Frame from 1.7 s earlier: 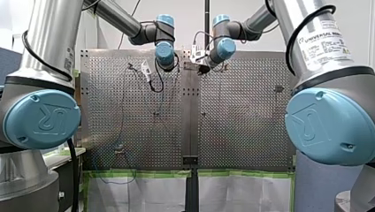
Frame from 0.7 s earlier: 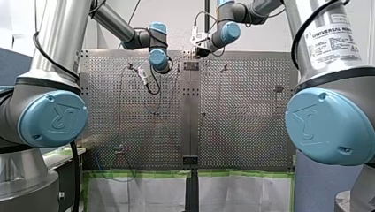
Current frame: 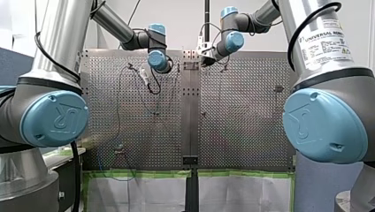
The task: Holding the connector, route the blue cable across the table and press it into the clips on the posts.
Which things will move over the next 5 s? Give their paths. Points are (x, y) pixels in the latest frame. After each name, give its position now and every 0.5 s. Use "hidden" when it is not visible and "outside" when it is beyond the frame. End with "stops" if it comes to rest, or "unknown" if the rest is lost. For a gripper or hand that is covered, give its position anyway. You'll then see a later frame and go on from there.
robot's left gripper: (168, 68) (166, 73) (163, 68) (163, 69) (164, 71) (166, 71) (169, 66) (178, 51) (193, 54) (197, 61) (197, 63)
robot's right gripper: (203, 63) (205, 65) (207, 68) (208, 71) (208, 67) stops

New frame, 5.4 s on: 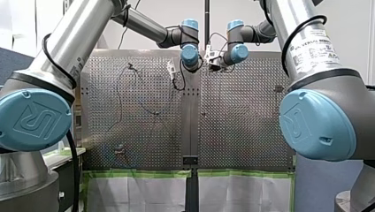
blue cable with connector: (145, 108) (145, 108) (145, 108) (145, 108) (145, 108) (146, 108) (147, 109) (149, 109) (151, 109) stops
robot's left gripper: (194, 67) (194, 68) (193, 73) (192, 72) (192, 74) (190, 78) (193, 87) (194, 96) (192, 108) (196, 116) (196, 114)
robot's right gripper: (211, 68) (211, 68) (211, 68) (211, 68) (211, 68) (212, 77) (214, 88) (219, 100) (220, 110) (222, 115) (225, 112)

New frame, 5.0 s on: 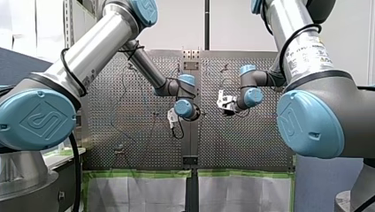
robot's left gripper: (196, 114) (194, 115) (193, 111) (194, 114) (199, 113) (207, 107) (226, 101) (221, 112) stops
robot's right gripper: (225, 112) (228, 112) (232, 110) (234, 110) (238, 112) (242, 113) (245, 110) stops

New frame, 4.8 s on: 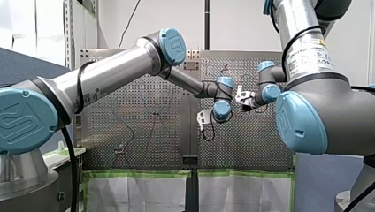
blue cable with connector: (159, 108) (160, 107) (160, 106) (162, 102) (164, 98) (166, 96) stops
robot's left gripper: (222, 117) (224, 112) (221, 110) (221, 95) (221, 73) (220, 65) (220, 72) (219, 74) (222, 75) (218, 70) (215, 71)
robot's right gripper: (243, 108) (243, 108) (244, 101) (242, 84) (241, 71) (244, 68) (247, 70) (246, 67) stops

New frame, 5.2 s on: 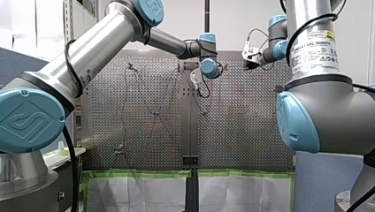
robot's left gripper: (216, 71) (217, 75) (222, 74) (225, 62) (220, 51) (211, 40) (205, 29) (197, 28) (192, 39) (190, 53) (188, 67)

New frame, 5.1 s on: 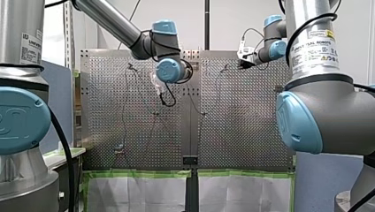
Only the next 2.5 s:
robot's left gripper: (187, 70) (181, 85) (173, 100) stops

